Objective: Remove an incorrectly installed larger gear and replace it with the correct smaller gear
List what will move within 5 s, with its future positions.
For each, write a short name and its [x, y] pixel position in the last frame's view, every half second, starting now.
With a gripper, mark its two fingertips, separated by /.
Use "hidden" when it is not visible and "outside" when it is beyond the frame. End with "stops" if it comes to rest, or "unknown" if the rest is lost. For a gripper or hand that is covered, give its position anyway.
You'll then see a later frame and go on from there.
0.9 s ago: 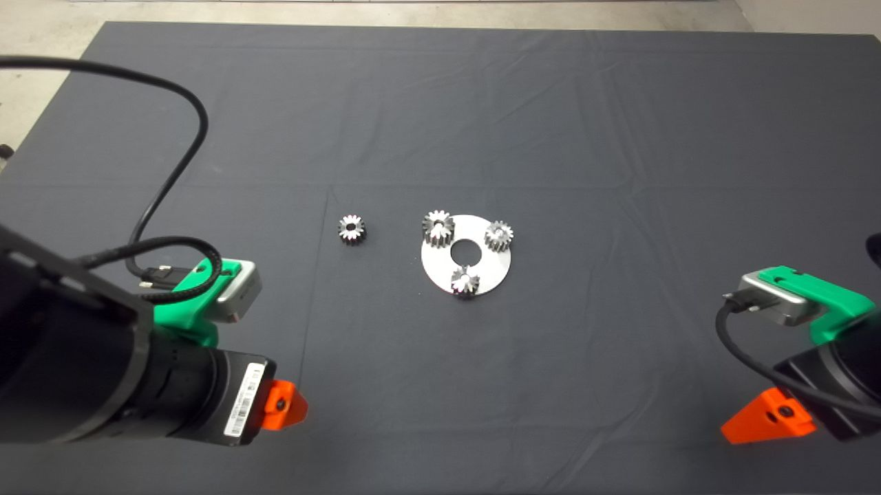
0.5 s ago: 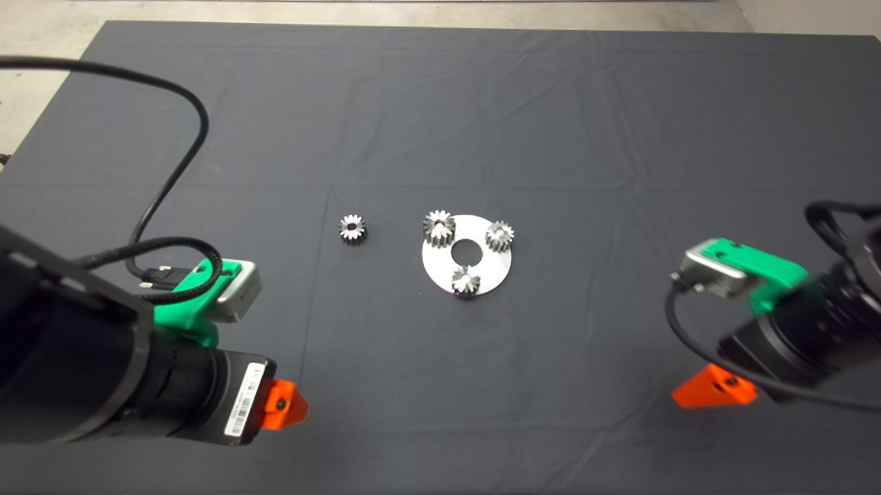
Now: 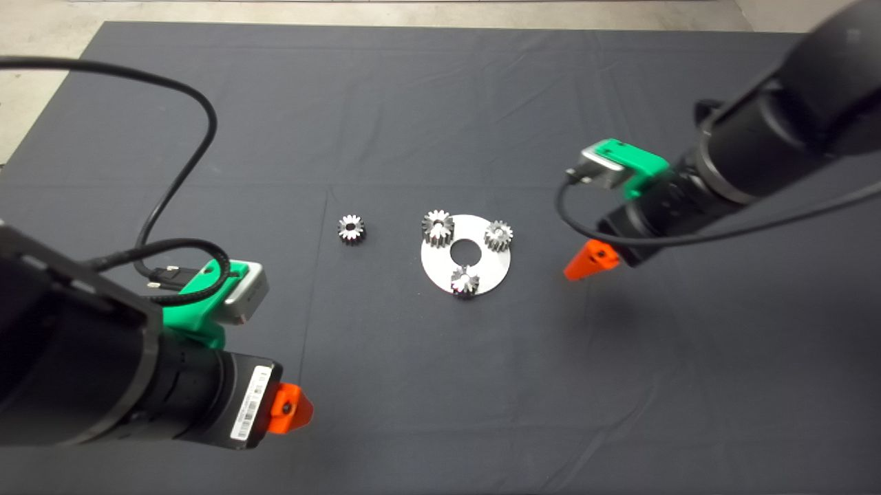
right gripper: [570, 281]/[564, 274] [463, 266]/[458, 259] [417, 267]/[413, 259] [425, 255]/[426, 240] [432, 258]/[436, 216] [431, 253]/[439, 212] [428, 251]/[442, 211] [426, 249]/[444, 209] [427, 246]/[444, 211] [429, 242]/[443, 214] [431, 234]/[442, 211]

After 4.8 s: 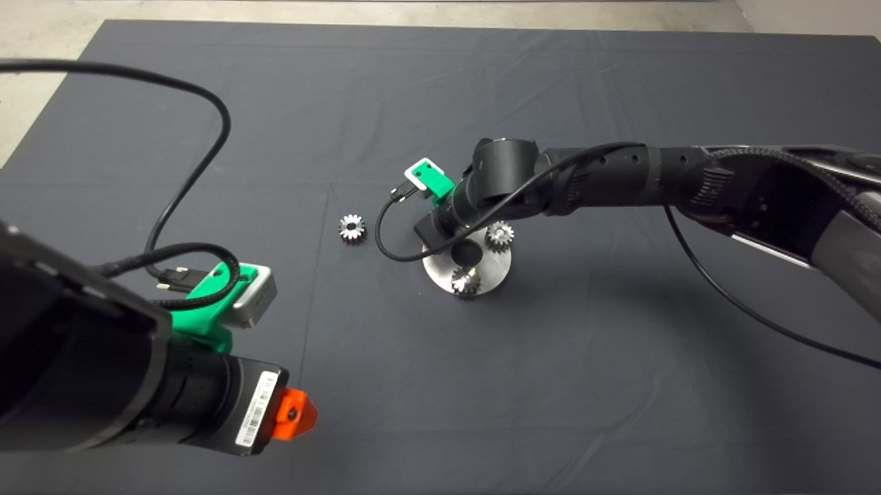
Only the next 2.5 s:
left gripper: [315, 421]/[312, 412] [315, 422]/[312, 414] [314, 424]/[312, 415] [317, 421]/[314, 413] [363, 361]/[362, 353] [388, 329]/[387, 322]
right gripper: [431, 239]/[442, 216] [430, 226]/[441, 203] [430, 213]/[441, 191] [433, 200]/[444, 178] [492, 192]/[499, 169] [523, 187]/[529, 164]

